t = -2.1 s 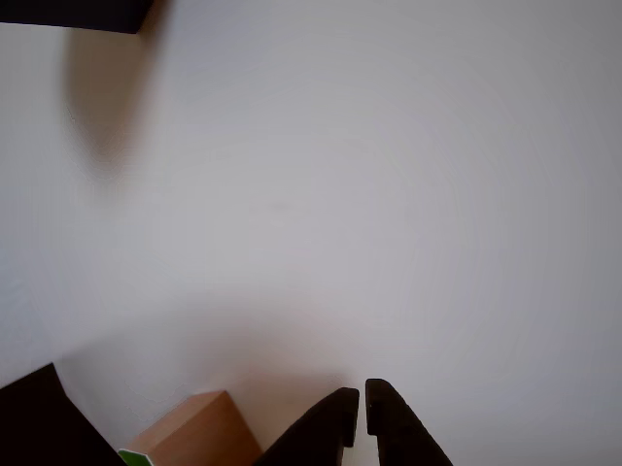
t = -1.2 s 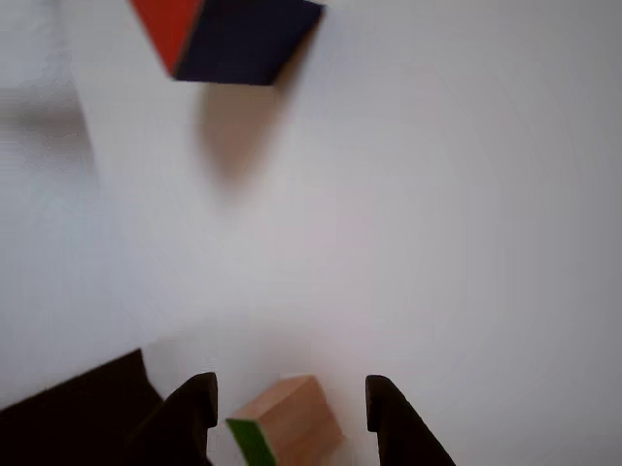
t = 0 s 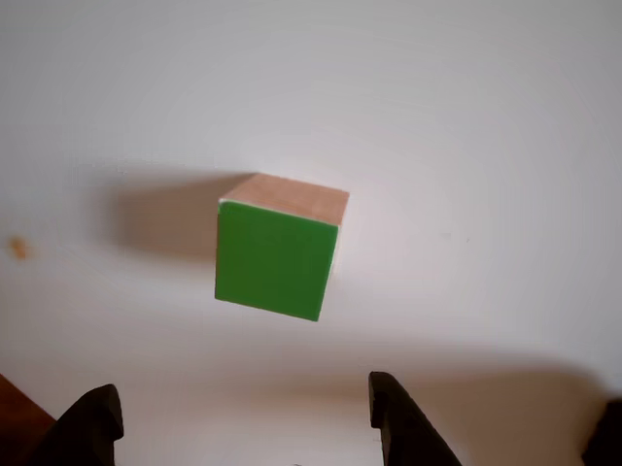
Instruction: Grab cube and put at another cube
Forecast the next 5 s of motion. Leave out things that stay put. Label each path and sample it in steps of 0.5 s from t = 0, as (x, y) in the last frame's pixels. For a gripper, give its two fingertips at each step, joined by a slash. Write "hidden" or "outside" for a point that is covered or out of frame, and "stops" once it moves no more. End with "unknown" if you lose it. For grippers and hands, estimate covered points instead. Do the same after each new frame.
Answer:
wooden cube with green top: (282, 244) (258, 269) (250, 336) (233, 375) (253, 378) (263, 372) stops
black robot gripper: (111, 385)/(377, 373) (108, 386)/(377, 373) (108, 386)/(377, 373) (108, 386)/(377, 373) (145, 380)/(377, 373) (161, 378)/(377, 373) stops

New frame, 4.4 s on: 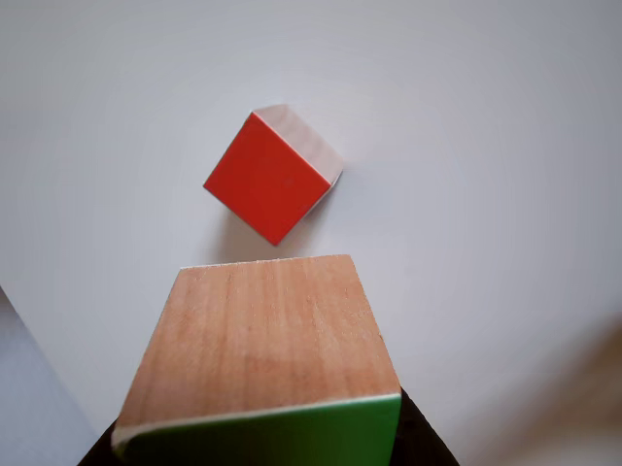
wooden cube with green top: (263, 372) (263, 372) (263, 372) (263, 372) (263, 372) (260, 375) (256, 373) (264, 307) (288, 141) (390, 81) (368, 41)
black robot gripper: (160, 378)/(377, 373) (160, 378)/(377, 373) (160, 378)/(377, 373) (160, 378)/(377, 373) (160, 378)/(377, 373) (154, 379)/(377, 373) (137, 381)/(377, 373) (117, 384)/(377, 373) (108, 385)/(375, 372) (114, 386)/(375, 374) (184, 380)/(374, 377)

